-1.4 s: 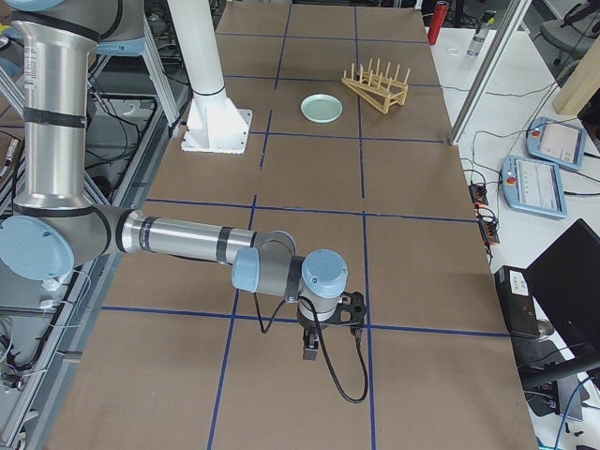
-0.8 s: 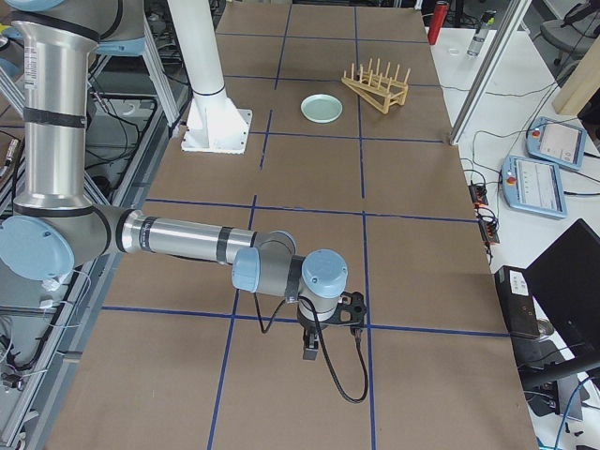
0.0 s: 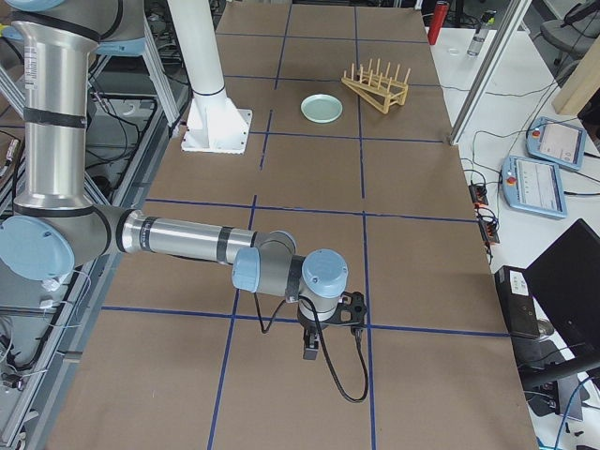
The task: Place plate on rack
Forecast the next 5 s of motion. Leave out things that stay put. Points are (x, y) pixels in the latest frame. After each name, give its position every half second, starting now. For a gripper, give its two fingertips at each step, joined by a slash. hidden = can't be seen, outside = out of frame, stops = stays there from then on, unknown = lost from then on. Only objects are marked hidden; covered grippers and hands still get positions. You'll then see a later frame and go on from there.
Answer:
pale green plate: (322, 108) (322, 108) (322, 108) (322, 108) (322, 108) (322, 108) (322, 108) (325, 103) (331, 94) (337, 85) (360, 64)
robot's left gripper: outside (363, 16)/(366, 23) (354, 50)/(360, 60) (340, 92)/(348, 106) (326, 111)/(333, 124) (326, 118)/(329, 124) (326, 118)/(329, 124) (328, 122)/(328, 122) (329, 120)/(329, 120) (341, 98)/(341, 98) (376, 52)/(376, 52)

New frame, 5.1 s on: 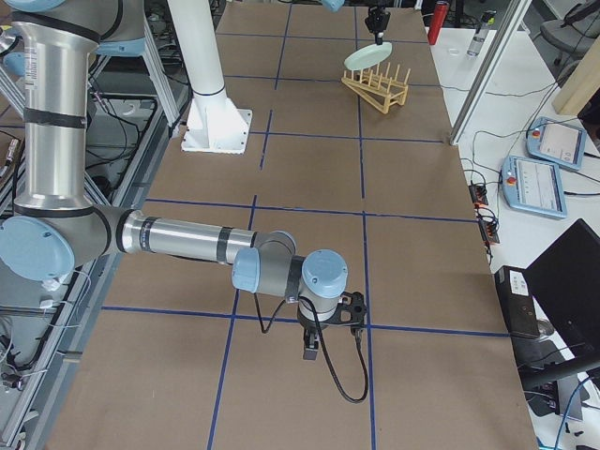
pale green plate: (367, 56) (379, 52) (391, 48) (403, 44) (399, 54) (395, 64) (395, 70) stops
robot's left gripper: (384, 41)/(384, 41) (408, 22)/(408, 21) (410, 20)/(410, 20) (405, 32)/(405, 31) (402, 42)/(402, 41) (398, 52)/(398, 52) (395, 58)/(399, 53) (386, 58)/(396, 50) (369, 46)/(376, 48) (354, 22)/(353, 30) outside/(340, 3)

